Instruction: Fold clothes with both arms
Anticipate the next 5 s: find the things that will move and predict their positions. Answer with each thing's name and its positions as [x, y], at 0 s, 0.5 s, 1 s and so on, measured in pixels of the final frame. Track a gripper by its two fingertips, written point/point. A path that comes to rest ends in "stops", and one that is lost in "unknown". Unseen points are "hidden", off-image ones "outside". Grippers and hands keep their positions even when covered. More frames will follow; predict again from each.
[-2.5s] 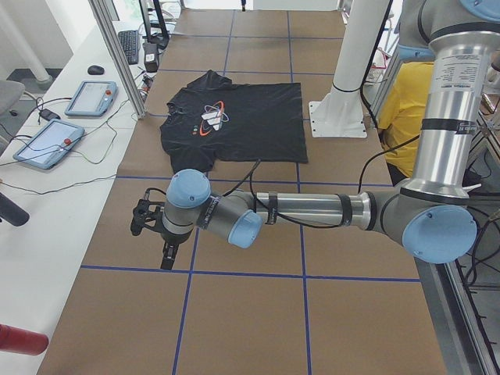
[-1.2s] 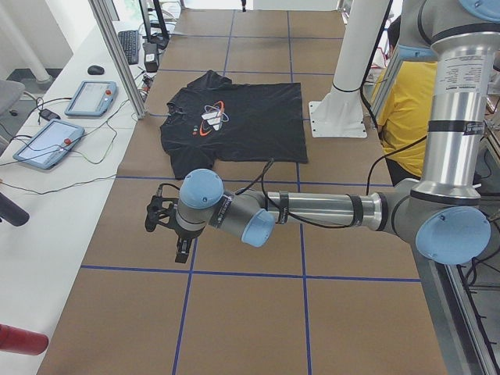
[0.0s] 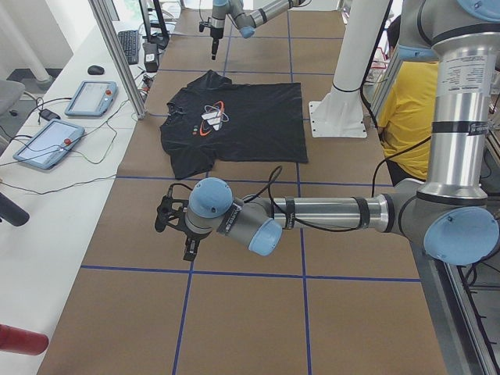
robot's left gripper: [188, 252]/[195, 223] [186, 248]/[194, 220] [185, 248]/[193, 220] [185, 248]/[193, 220] [185, 248]/[193, 220] [185, 247]/[194, 219] [185, 246]/[194, 218] [185, 244]/[194, 216] [179, 214]/[190, 191] [173, 183]/[183, 164] [170, 179]/[179, 163]
robot's right gripper: [215, 60]/[216, 54] [204, 68]/[207, 64] [207, 74]/[210, 69] [208, 74]/[212, 70] [210, 73]/[211, 72] [210, 71]/[210, 71] [203, 85]/[203, 85] [199, 91]/[199, 91] [195, 90]/[201, 86] [209, 76]/[215, 73] [228, 63]/[232, 62]

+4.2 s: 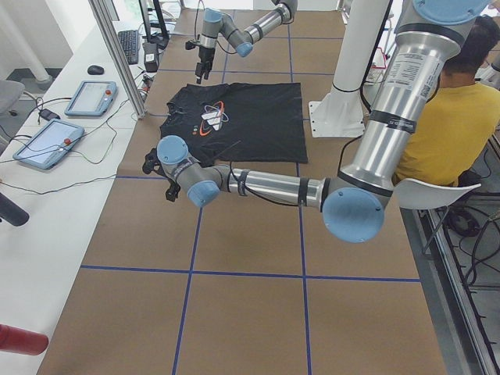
robot's left gripper: [176, 197]/[186, 176] [171, 177]/[180, 160] [171, 183]/[180, 169] [175, 181]/[181, 172] [173, 179]/[179, 171] [175, 174]/[176, 173] [175, 151]/[175, 151] [199, 128]/[199, 128] [197, 130]/[197, 128] [196, 125]/[199, 108] [213, 130]/[217, 111]
robot's right gripper: [199, 85]/[206, 81] [221, 68]/[226, 66] [231, 62]/[235, 60] [232, 62]/[236, 60] [232, 62]/[236, 61] [232, 62]/[236, 61] [232, 61]/[237, 60] [233, 61]/[238, 60] [232, 62]/[237, 60] [231, 62]/[236, 60] [254, 61]/[261, 60]

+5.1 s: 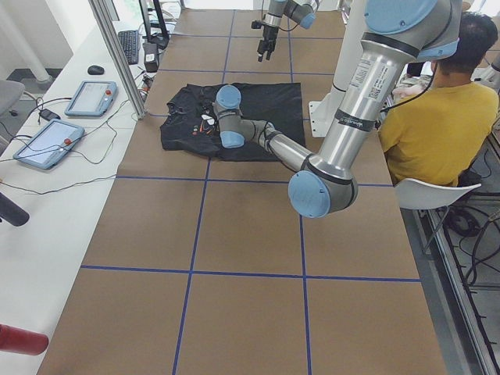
robot's right gripper: [259, 62]/[266, 60] [288, 72]/[295, 68] [296, 79]/[302, 75] [297, 84]/[302, 80] [296, 85]/[301, 81] [296, 86]/[299, 84] [297, 84]/[297, 84] [295, 84]/[299, 81] stops

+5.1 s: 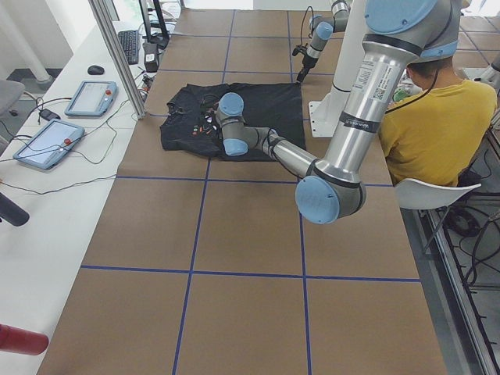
robot's left gripper: [217, 139]/[220, 120] [217, 139]/[220, 120] [220, 138]/[221, 119] [248, 144]/[244, 125] [286, 157]/[278, 141] [310, 163]/[302, 149] [312, 163]/[304, 152] [311, 164]/[304, 154] [307, 159]/[306, 158] [306, 149]/[306, 149] [310, 129]/[309, 129]
robot's right gripper: [297, 86]/[301, 82] [299, 85]/[299, 85] [299, 80]/[299, 80] [298, 74]/[298, 74] [296, 74]/[296, 73] [297, 74]/[297, 74] [297, 74]/[297, 74] [297, 73]/[297, 73] [297, 73]/[297, 73] [297, 73]/[297, 73] [299, 64]/[300, 64]

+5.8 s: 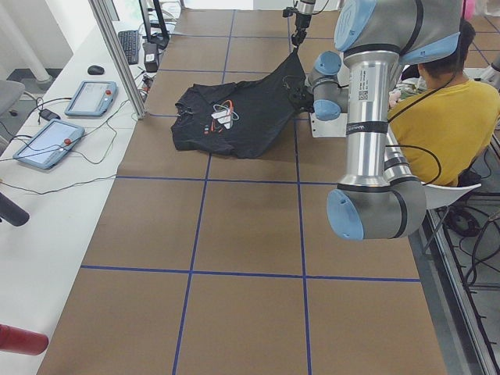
black printed T-shirt: [238, 112] [230, 114] [221, 116] [217, 117] [215, 117] [213, 117] stops
robot's left gripper: [300, 108]/[300, 107] [267, 113]/[267, 113] [237, 123]/[237, 123] [209, 130]/[209, 129] [196, 136]/[196, 136] [190, 143]/[190, 143] [187, 151]/[187, 150] [186, 156]/[186, 154] [182, 159]/[179, 151] stops
robot's right gripper: [295, 54]/[295, 54] [269, 51]/[269, 51] [242, 48]/[242, 48] [227, 52]/[227, 51] [217, 59]/[217, 59] [211, 64]/[211, 64] [206, 69]/[206, 69] [200, 75]/[200, 75] [195, 78]/[200, 75] [215, 78]/[224, 74] [237, 80]/[246, 78]

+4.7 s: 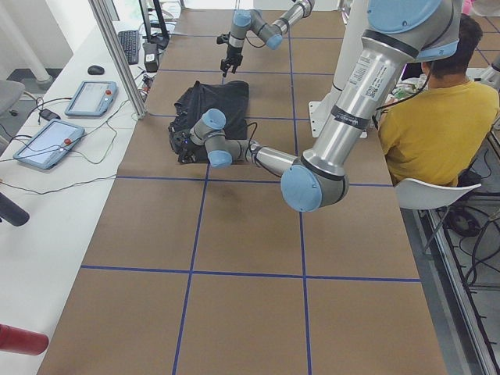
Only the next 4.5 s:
black printed T-shirt: [212, 120] [212, 120] [212, 120] [212, 120] [215, 118] [234, 111] [253, 104] [264, 100] stops
robot's left gripper: [181, 161]/[178, 152] [181, 161]/[178, 152] [181, 161]/[178, 152] [181, 162]/[177, 152] [181, 162]/[178, 153] [182, 154]/[179, 144] [194, 135]/[191, 125] [225, 133]/[222, 122] [252, 144]/[248, 133] [257, 145]/[253, 135]
robot's right gripper: [226, 77]/[235, 74] [239, 80]/[247, 79] [238, 83]/[246, 82] [240, 84]/[244, 85] [247, 80]/[247, 80] [282, 72]/[283, 72] [320, 77]/[320, 76] [294, 69]/[303, 66] [271, 66]/[282, 64] [264, 68]/[275, 65]

